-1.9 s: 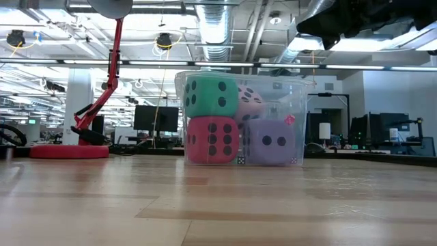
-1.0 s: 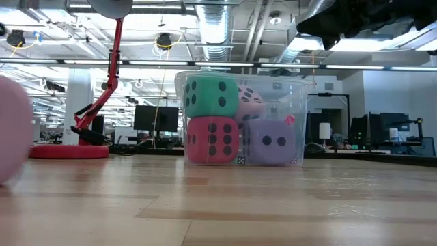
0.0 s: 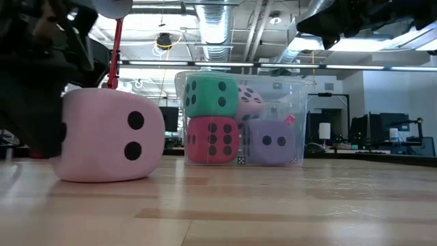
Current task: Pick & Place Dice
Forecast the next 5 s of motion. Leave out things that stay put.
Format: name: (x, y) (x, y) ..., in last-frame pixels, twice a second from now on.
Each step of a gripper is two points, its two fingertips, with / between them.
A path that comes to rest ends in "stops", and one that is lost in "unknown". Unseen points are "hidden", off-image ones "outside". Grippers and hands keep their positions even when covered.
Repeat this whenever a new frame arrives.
small hot pink die: (290, 120) (291, 120) (294, 146) (296, 162) stops
robot's left gripper: (53, 157)/(53, 157) (71, 84)/(71, 84) outside outside (169, 7)/(169, 7) (213, 13)/(213, 13) (102, 57)/(102, 57) (91, 48)/(92, 47) (94, 50)/(102, 41) (93, 57)/(114, 36) (102, 62)/(131, 41)

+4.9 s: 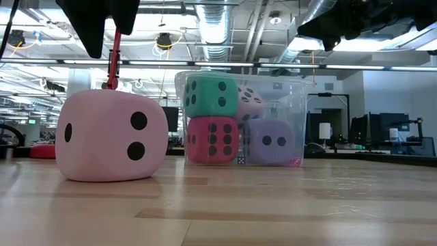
large pink foam die: (112, 135) (112, 135) (113, 135) (112, 135) (111, 135) (111, 135) (111, 135) (111, 135) (108, 135) (109, 136) (140, 112)
robot's left gripper: (98, 61)/(126, 39) (98, 76)/(128, 61) (102, 107)/(135, 95) (107, 111)/(140, 98) (108, 88)/(139, 67) (120, 77)/(160, 43) (116, 92)/(153, 70) (109, 106)/(144, 90) (95, 130)/(128, 117) (98, 130)/(130, 118) (111, 120)/(141, 105)

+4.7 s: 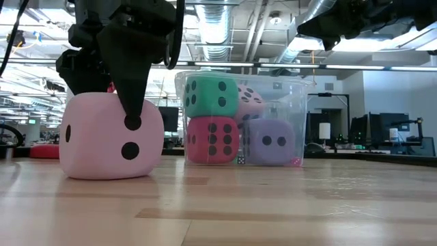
large pink foam die: (111, 136) (160, 95) (208, 54) (253, 29) (275, 60) (271, 65) (270, 73) (270, 83) (271, 88) stops
robot's left gripper: (102, 129)/(133, 119) (134, 91)/(167, 59) outside (236, 35)/(260, 18) (259, 59)/(281, 49) (255, 62)/(279, 53) (250, 73)/(274, 63) (242, 52)/(265, 41) (214, 38)/(241, 20) (208, 59)/(234, 28) (188, 69)/(203, 51)
robot's right gripper: (297, 31)/(297, 31) (297, 31)/(297, 31) (297, 29)/(297, 29) (295, 42)/(295, 42) (298, 32)/(298, 32) (276, 31)/(276, 31) (270, 35)/(270, 35) (267, 53)/(267, 53) (284, 33)/(284, 33) (302, 33)/(302, 33) (302, 33)/(302, 33)

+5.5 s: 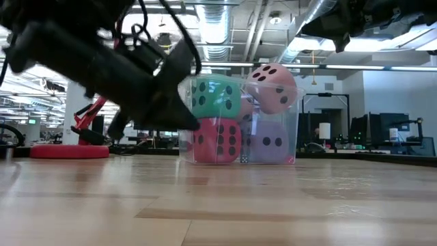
robot's left gripper: (199, 125)/(199, 125) (216, 115)/(216, 115) (212, 118)/(212, 118) (207, 123)/(207, 123) (204, 121)/(204, 121) (207, 96)/(207, 96) (197, 67)/(197, 67) (192, 56)/(192, 56) (155, 43)/(155, 43) (127, 39)/(127, 39) (113, 32)/(113, 32)
robot's right gripper: (301, 31)/(301, 31) (301, 30)/(301, 30) (301, 30)/(301, 30) (301, 30)/(301, 30) (301, 31)/(301, 31) (301, 30)/(301, 30) (301, 29)/(301, 29) (288, 28)/(288, 28) (300, 26)/(300, 26) (321, 26)/(321, 26) (335, 22)/(335, 22)

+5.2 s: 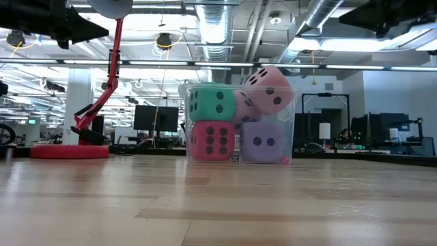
robot's left gripper: (110, 33)/(110, 33) (110, 34)/(110, 34) (110, 34)/(110, 34) (113, 29)/(113, 29) (122, 57)/(122, 57) (122, 63)/(122, 63) (122, 63)/(122, 63) (122, 63)/(122, 63) (122, 63)/(122, 63) (122, 63)/(122, 63) (126, 72)/(126, 72)
robot's right gripper: (339, 21)/(339, 21) (344, 22)/(344, 22) (353, 28)/(353, 28) (351, 15)/(351, 15) (340, 41)/(340, 41) (344, 61)/(344, 61) stops

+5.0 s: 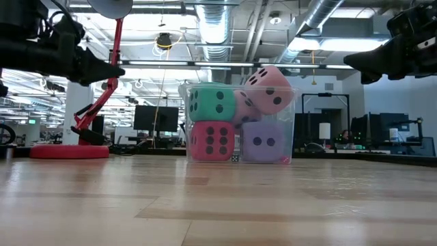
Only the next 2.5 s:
robot's left gripper: (126, 72)/(126, 72) (127, 85)/(127, 85) stops

